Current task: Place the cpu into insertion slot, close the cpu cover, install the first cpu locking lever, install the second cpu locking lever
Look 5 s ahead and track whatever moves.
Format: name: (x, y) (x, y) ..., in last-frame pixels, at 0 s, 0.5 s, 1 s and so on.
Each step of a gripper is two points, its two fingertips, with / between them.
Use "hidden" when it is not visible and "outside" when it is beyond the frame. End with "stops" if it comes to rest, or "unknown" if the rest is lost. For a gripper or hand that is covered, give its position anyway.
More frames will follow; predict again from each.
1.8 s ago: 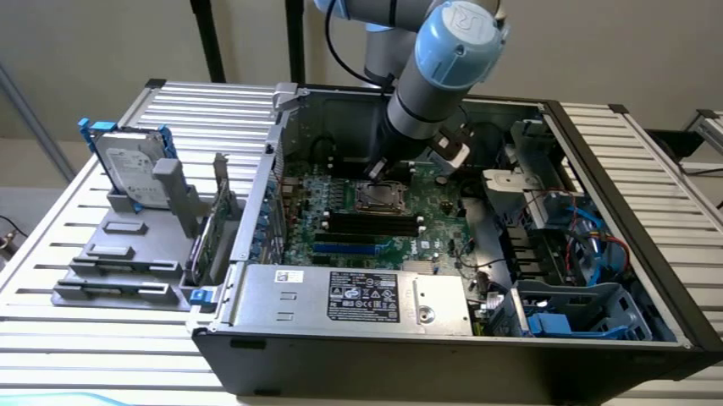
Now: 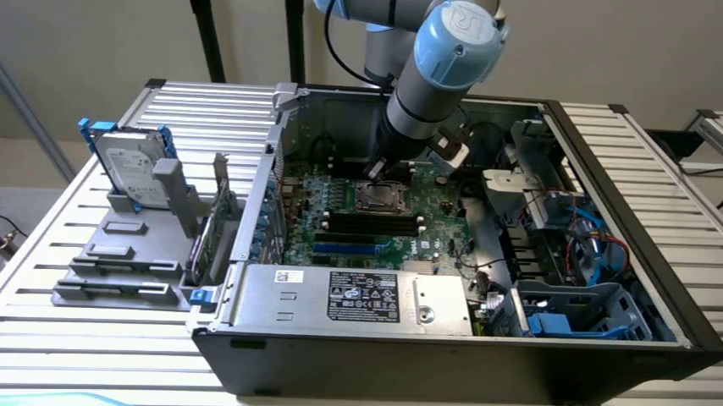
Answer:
gripper: (378, 181)/(378, 180) (378, 182)/(378, 182) (377, 183)/(377, 183) (375, 184)/(375, 183) (371, 184)/(371, 184) (364, 185)/(364, 184) (362, 185)/(363, 185) (363, 190)/(363, 190) (364, 193)/(364, 193) (362, 197)/(363, 196) (361, 198)/(361, 198)

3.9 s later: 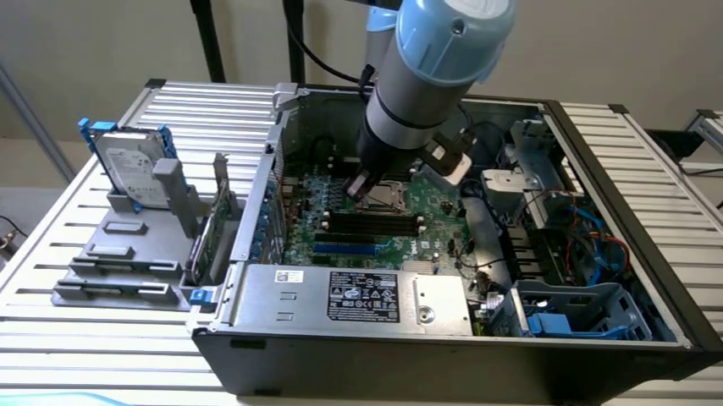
gripper: (363, 192)/(363, 192) (363, 196)/(363, 196) (361, 198)/(361, 198) (361, 199)/(361, 199) (360, 199)/(361, 199) (359, 200)/(359, 200) (358, 200)/(358, 200) (356, 200)/(356, 200) (354, 203)/(354, 202) stops

